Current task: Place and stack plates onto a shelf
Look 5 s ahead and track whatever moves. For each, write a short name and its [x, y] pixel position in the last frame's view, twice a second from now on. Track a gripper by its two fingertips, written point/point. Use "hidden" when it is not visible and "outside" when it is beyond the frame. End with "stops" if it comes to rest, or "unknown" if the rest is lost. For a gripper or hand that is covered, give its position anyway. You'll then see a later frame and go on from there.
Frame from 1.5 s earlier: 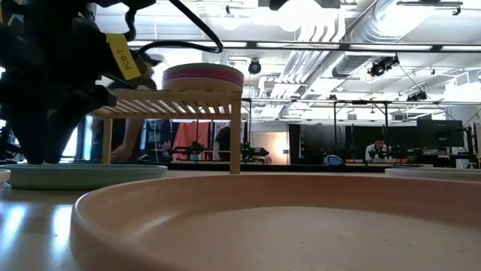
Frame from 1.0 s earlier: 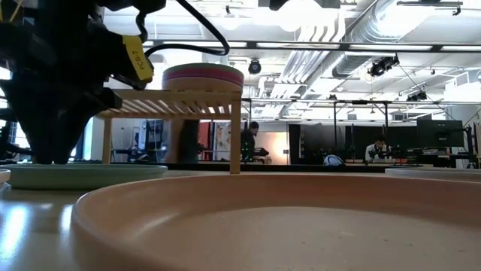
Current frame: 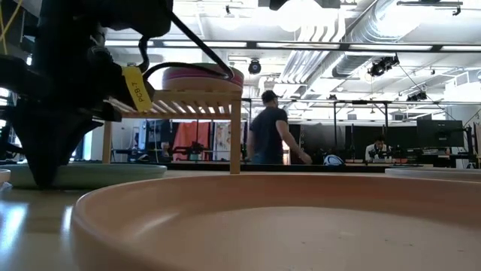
green plate: [81, 176] [70, 145] [59, 114] [61, 55] [86, 47] [108, 55] [115, 72] [117, 84] [116, 89] stops
robot's left gripper: [49, 184]/[48, 184] [17, 144]/[17, 144] outside [14, 21]/[14, 21] [83, 21]/[83, 21] [102, 44]/[102, 44] [109, 65]/[109, 65] [112, 80]/[112, 80] [114, 87]/[114, 87] [115, 89]/[114, 89] [115, 80]/[115, 79]
robot's right gripper: outside/[274, 8] outside/[272, 7] outside/[269, 6] outside/[269, 5] outside/[265, 3] outside/[261, 4] outside/[255, 0] outside/[262, 4] stops

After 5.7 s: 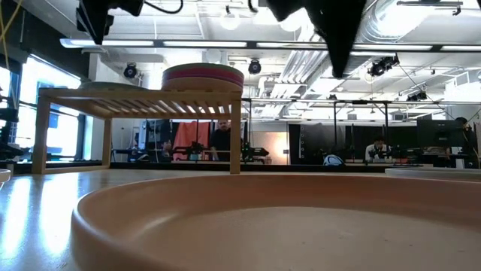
beige plate: [448, 177] [448, 177] [448, 177] [448, 177] [448, 177] [446, 176] [440, 175] [436, 177] stops
robot's left gripper: [99, 44]/[100, 39] [86, 47]/[85, 41] [86, 55]/[85, 50] [90, 55]/[89, 50] [94, 55]/[93, 49] [98, 59]/[98, 54] stops
robot's right gripper: [339, 77]/[339, 78] [374, 129]/[376, 129] [402, 147]/[410, 148] [414, 168]/[421, 167] [416, 183]/[422, 180] [413, 182]/[413, 181] [414, 178]/[414, 178] [373, 120]/[373, 120] [381, 128]/[385, 128] [392, 165]/[398, 160] [405, 186]/[411, 178]

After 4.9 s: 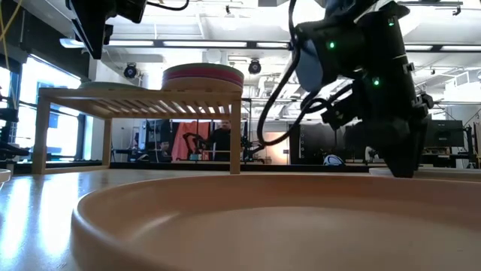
beige plate: [436, 177] [435, 171] [434, 166] [406, 118] [321, 42] [244, 15] [211, 8] [198, 18] [194, 20] stops
robot's left gripper: [98, 59]/[98, 54] [98, 59]/[98, 54] [98, 59]/[98, 54] [97, 59]/[98, 54] [95, 58]/[99, 54] [97, 50]/[104, 46] [116, 38]/[124, 32] [117, 40]/[126, 36] [135, 56]/[144, 51] [137, 63]/[144, 59] [141, 62]/[141, 61]
robot's right gripper: [405, 184]/[410, 176] [415, 198]/[418, 194] [415, 177]/[415, 177] [388, 95]/[388, 96] outside outside outside [269, 10]/[269, 10] [264, 18]/[264, 18] [263, 22]/[263, 22] [260, 23]/[260, 23]

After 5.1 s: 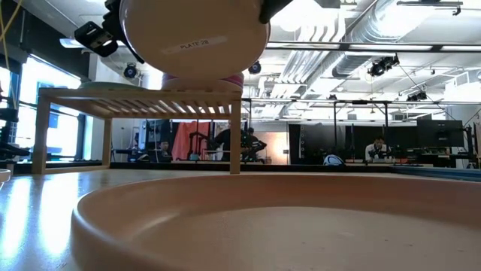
beige plate: [195, 23] [190, 26] [177, 30] [157, 30] [136, 49] [121, 61] [118, 70] [122, 78] [120, 81] [119, 82] [118, 85]
robot's left gripper: [141, 62]/[141, 61] [140, 62]/[140, 62] [128, 62]/[128, 62] [116, 48]/[116, 48] [95, 53]/[95, 53] [78, 59]/[78, 59] [72, 64]/[72, 64] [83, 72]/[84, 72] [81, 74]/[83, 75] [80, 75]/[85, 75] [77, 73]/[86, 73]
robot's right gripper: [260, 23]/[260, 23] [275, 24]/[262, 25] [299, 17]/[283, 20] [304, 22]/[290, 26] [298, 28]/[286, 32] [292, 25]/[281, 31] stops

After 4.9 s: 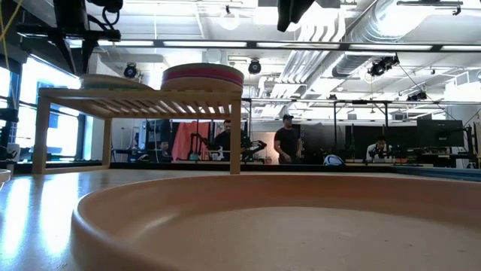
robot's left gripper: [75, 73]/[84, 74] [82, 74]/[90, 74] [87, 83]/[95, 83] [92, 90]/[100, 90] [100, 85]/[107, 85] [121, 63]/[126, 60] [125, 33]/[126, 25] outside outside outside outside
robot's right gripper: [293, 24]/[283, 30] [293, 23]/[283, 30] [286, 22]/[277, 29] [285, 24]/[277, 31] [285, 24]/[277, 31] [281, 22]/[280, 31] outside/[285, 12] [289, 45]/[300, 61] [289, 130]/[299, 130] [267, 143]/[270, 143] [250, 158]/[247, 156]

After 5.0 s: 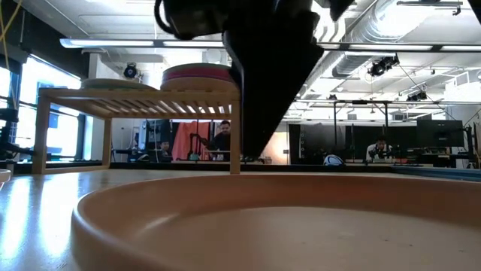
salmon-orange plate: [297, 230] [297, 230] [293, 231] [276, 233] [261, 226] [243, 195] [220, 129] [208, 84] [205, 76] [198, 73] [193, 67]
robot's left gripper: outside outside outside outside outside outside outside [97, 18]/[101, 10] [120, 44]/[125, 39] [136, 52]/[142, 47] [136, 53]/[142, 48]
robot's right gripper: [251, 155]/[249, 153] [256, 188]/[250, 181] [260, 205]/[254, 198] [266, 202]/[265, 202] [276, 197]/[276, 197] [256, 127]/[256, 127] [256, 83]/[256, 83] [250, 60]/[250, 60] [244, 63]/[244, 63] [237, 65]/[237, 65] [230, 54]/[230, 54]

